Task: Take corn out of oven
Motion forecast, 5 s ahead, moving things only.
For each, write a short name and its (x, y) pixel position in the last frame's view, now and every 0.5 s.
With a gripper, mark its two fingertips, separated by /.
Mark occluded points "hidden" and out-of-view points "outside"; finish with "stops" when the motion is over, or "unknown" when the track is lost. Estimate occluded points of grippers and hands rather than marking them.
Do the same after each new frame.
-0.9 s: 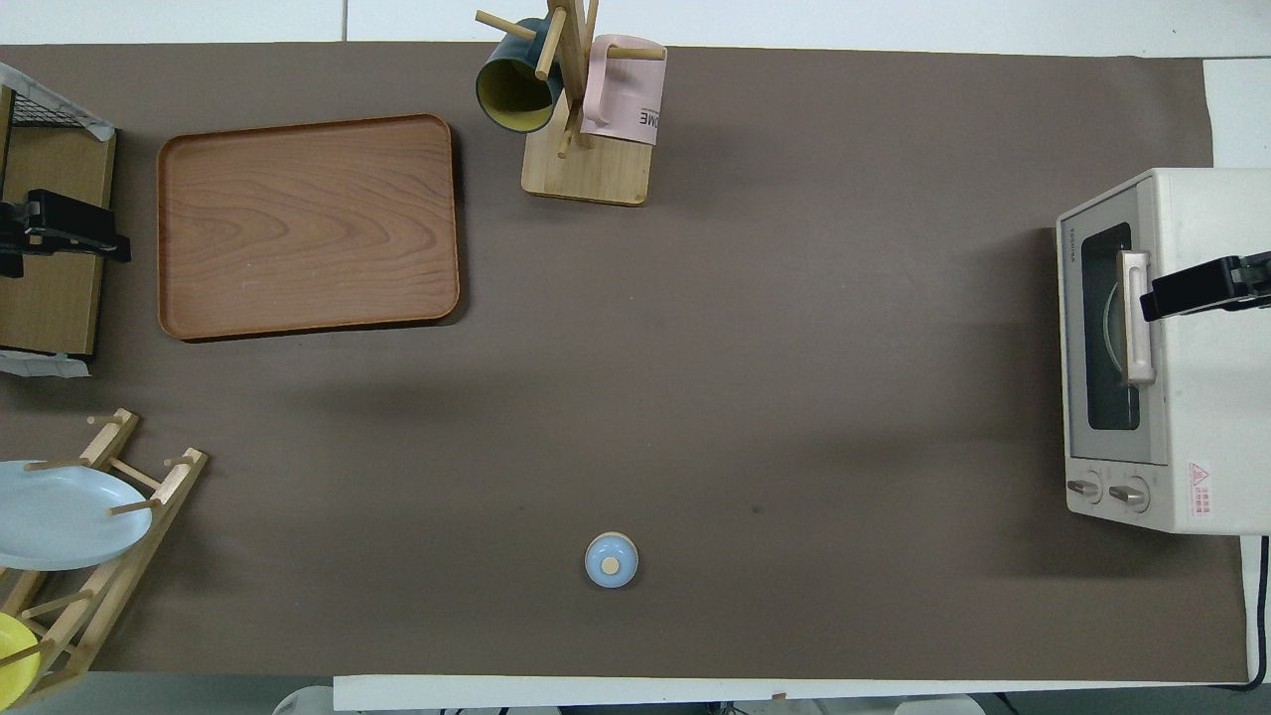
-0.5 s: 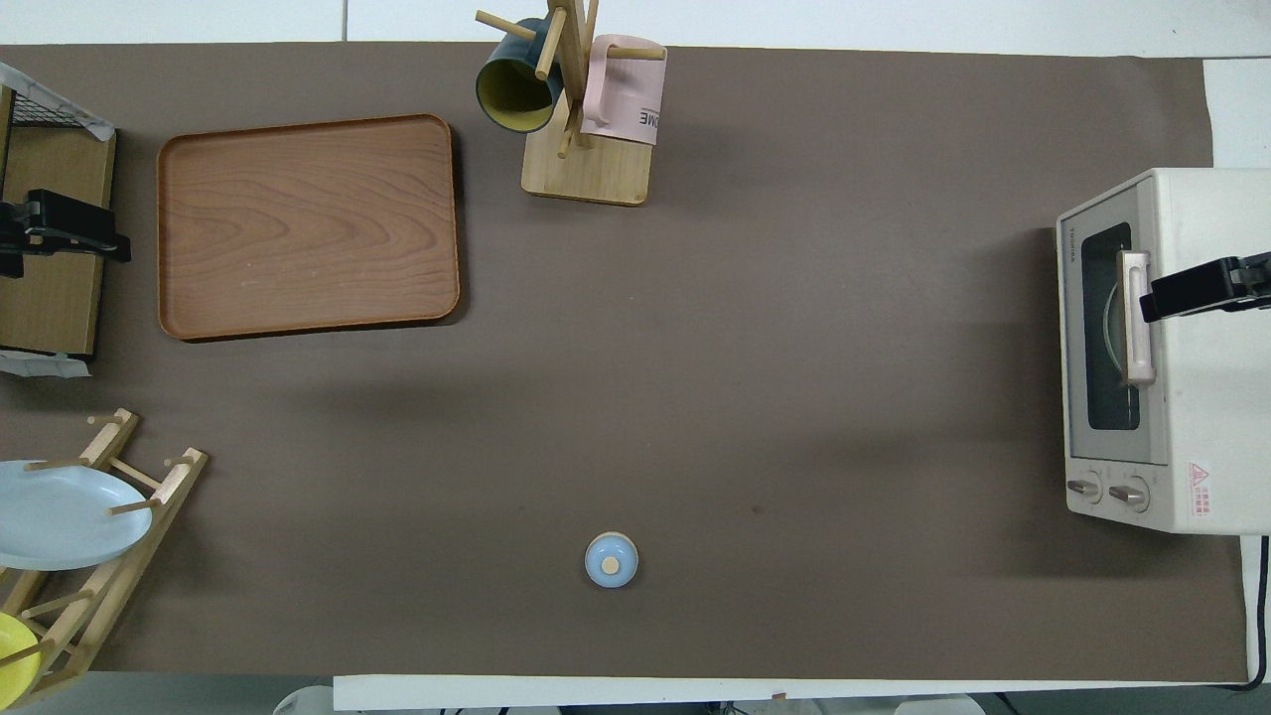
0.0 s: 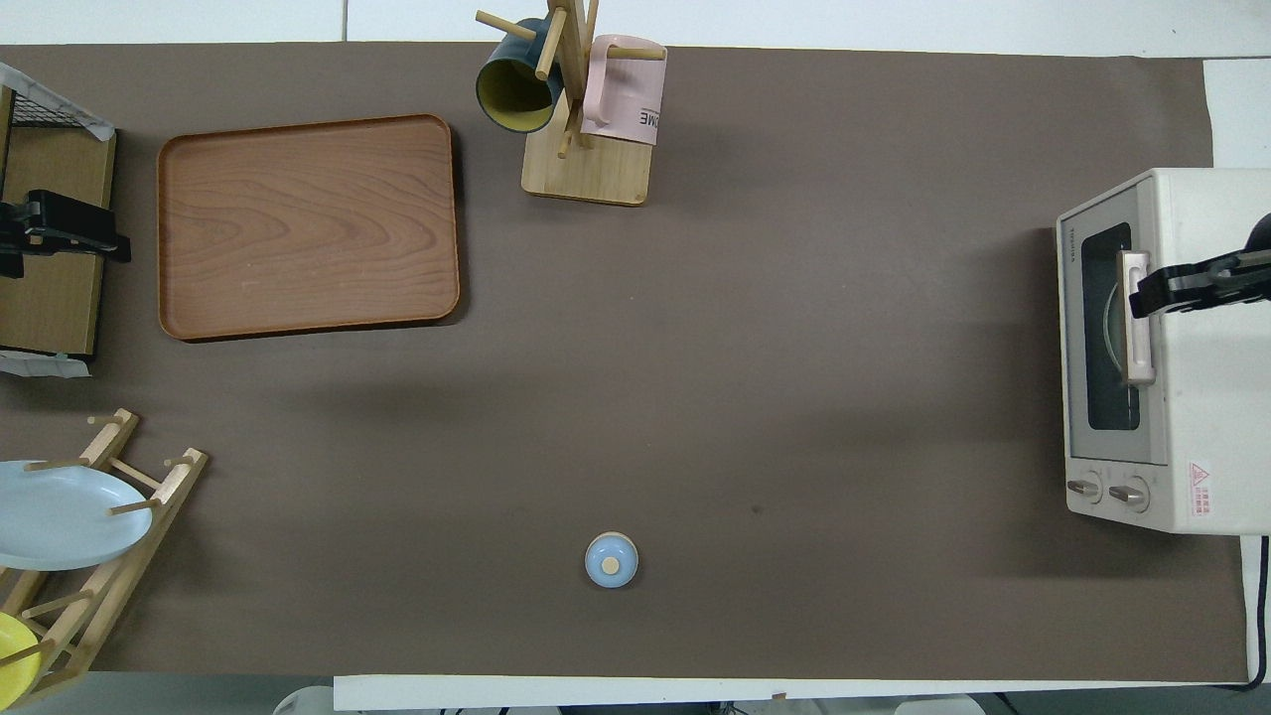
oven door with glass window: (1112, 322) (1112, 322) (1090, 324) (1024, 334) (1001, 338) stops
pale green plate: hidden hidden hidden (1112, 332) hidden hidden hidden hidden (625, 389) stops
yellow corn cob: hidden hidden hidden (1110, 328) hidden hidden hidden hidden (637, 393) hidden (620, 393)
robot's left gripper: (113, 245)/(9, 260) (113, 245)/(9, 260) (113, 245)/(9, 260) (113, 245)/(9, 260) (113, 245)/(9, 260) (118, 247)/(14, 261) (125, 248)/(22, 262) (76, 249)/outside (73, 250)/outside (73, 251)/outside (178, 253)/(84, 268)
robot's right gripper: (1195, 301)/(1141, 308) (1145, 325)/(1144, 325) (1105, 326)/(1104, 327) (927, 304)/(927, 304) (1001, 275)/(957, 277) (1053, 322)/(1002, 320) (976, 325)/(972, 325) (754, 341)/(751, 341) (558, 382)/(554, 381) (651, 285)/(604, 280) (890, 305)/(887, 305)

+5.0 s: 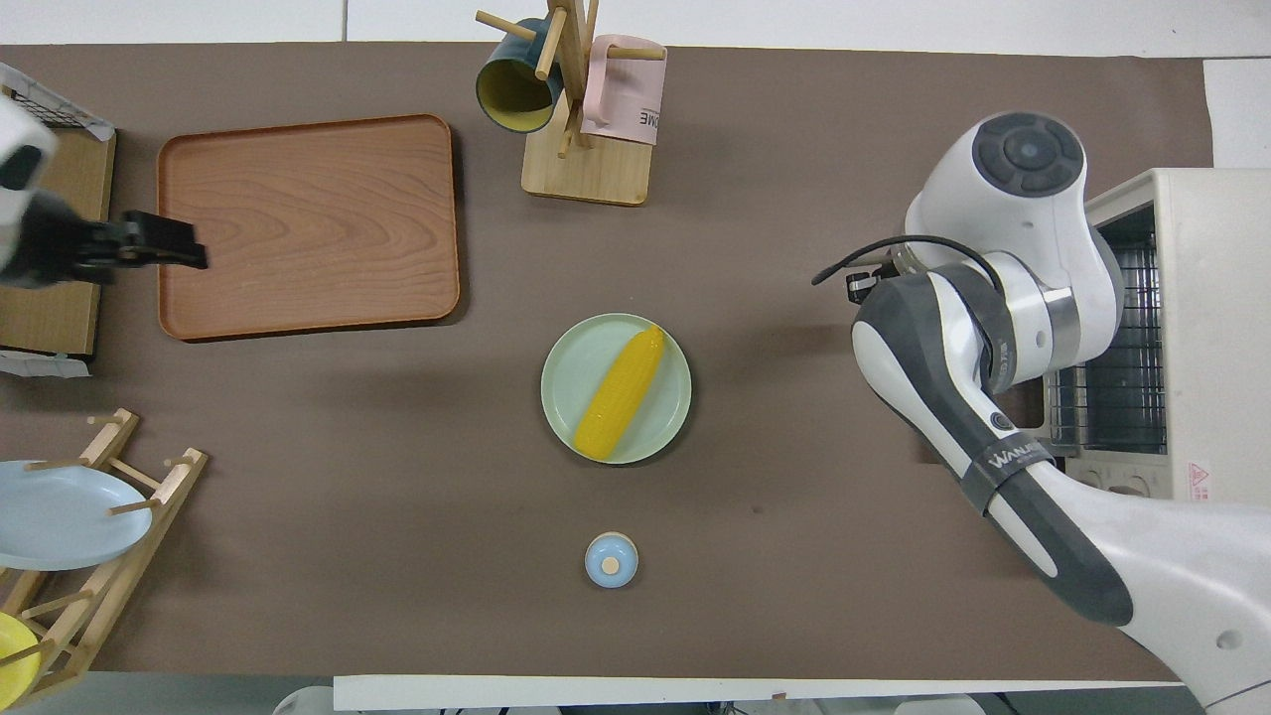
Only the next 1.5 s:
oven door with glass window: (1001, 338) (1001, 338) (1002, 336) (1054, 329)
yellow corn cob: (620, 393) (620, 393) (620, 393) (411, 275)
robot's left gripper: (168, 253)/(74, 269) (638, 382)/(565, 387) (626, 385)/(579, 389) (426, 261)/(382, 265)
robot's right gripper: (889, 303)/(885, 303) (923, 340)/(920, 341) (934, 338)/(930, 339) (1029, 322)/(1025, 323)

